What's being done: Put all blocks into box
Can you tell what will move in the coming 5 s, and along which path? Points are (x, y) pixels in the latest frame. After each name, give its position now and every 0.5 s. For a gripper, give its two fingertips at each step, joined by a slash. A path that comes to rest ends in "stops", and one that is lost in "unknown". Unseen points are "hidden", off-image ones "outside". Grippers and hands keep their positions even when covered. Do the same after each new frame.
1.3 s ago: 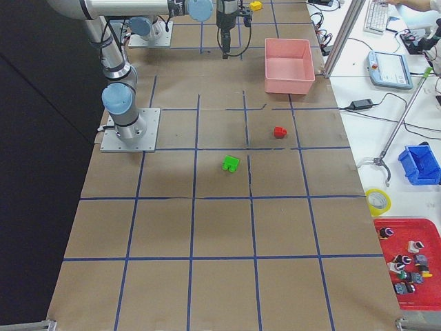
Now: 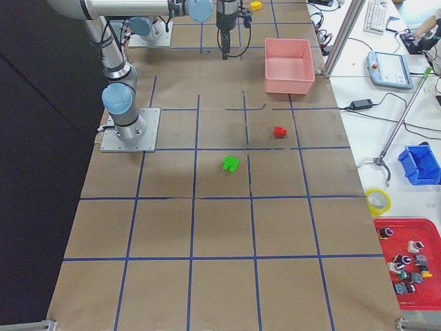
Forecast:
robot's left gripper: outside outside outside outside outside outside outside (232, 3)/(219, 5) (232, 11)/(220, 13) (232, 16)/(220, 18) (232, 17)/(221, 19)
robot's right gripper: (224, 48)/(225, 60) (225, 50)/(226, 62) (229, 56)/(226, 69) (227, 72)/(222, 86) (233, 98)/(232, 114) (243, 127)/(244, 143) (245, 146)/(247, 162) (238, 151)/(238, 168) (233, 155)/(233, 172) stops

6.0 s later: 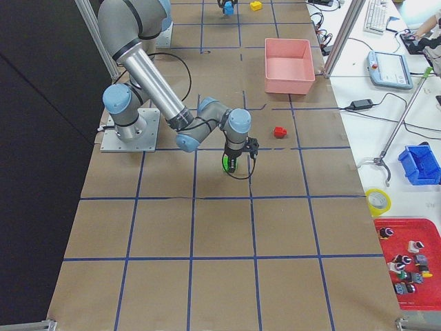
green block: (229, 163) (236, 155) (243, 147) (254, 132) (272, 104) (291, 75) (296, 66) (294, 69) (291, 72) (290, 73) hidden
blue block: (228, 8) hidden hidden hidden hidden (284, 22) (284, 30) (285, 43) (285, 56) (285, 61) hidden
robot's left gripper: (233, 13)/(225, 15) outside outside outside outside/(280, 4) (289, 19)/(289, 25) (292, 40)/(292, 45) (294, 43)/(293, 51) (292, 24)/(292, 33) outside/(288, 6) outside
robot's right gripper: (229, 161)/(229, 172) (230, 159)/(229, 170) (239, 149)/(239, 160) (262, 121)/(265, 132) (280, 81)/(283, 94) (296, 60)/(301, 71) (296, 55)/(300, 65) (293, 51)/(297, 62) (291, 48)/(296, 64) (295, 51)/(300, 69) (292, 78)/(299, 93)

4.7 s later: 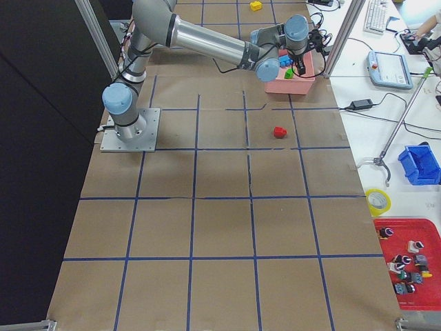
red block: (280, 132) (280, 132) (280, 132) (280, 132) (280, 132) (281, 132) (282, 130) (281, 108) (279, 84) (278, 66) (274, 65)
robot's left gripper: outside outside outside outside outside (252, 1)/(260, 5) (252, 4)/(260, 9) (252, 9)/(258, 12) (255, 2)/(261, 5) outside (280, 5)/(284, 9)
robot's right gripper: (294, 58)/(300, 75) (288, 91)/(294, 105) (280, 112)/(281, 127) (277, 121)/(277, 135) (274, 125)/(275, 139) (274, 131)/(274, 137) (277, 128)/(277, 133) (277, 109)/(277, 114) (275, 75)/(273, 80) (276, 50)/(272, 55) (280, 43)/(273, 53)

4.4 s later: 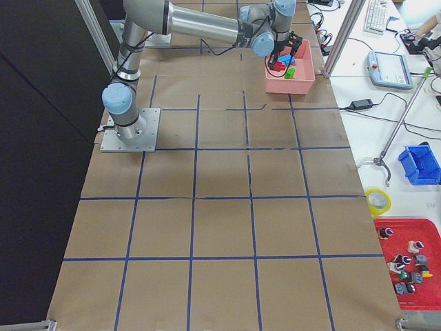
robot's left gripper: outside (279, 2)/(282, 6) (282, 13)/(285, 18) (284, 32)/(286, 37) (287, 40)/(289, 46) (284, 25)/(287, 34) (267, 3)/(270, 13) outside/(253, 3) outside outside outside
robot's right gripper: (275, 55)/(272, 60) (279, 44)/(273, 52) (283, 43)/(275, 58) (280, 59)/(276, 74) (266, 71)/(267, 84) (241, 62)/(242, 75) (231, 44)/(234, 56) (222, 42)/(225, 54) stops

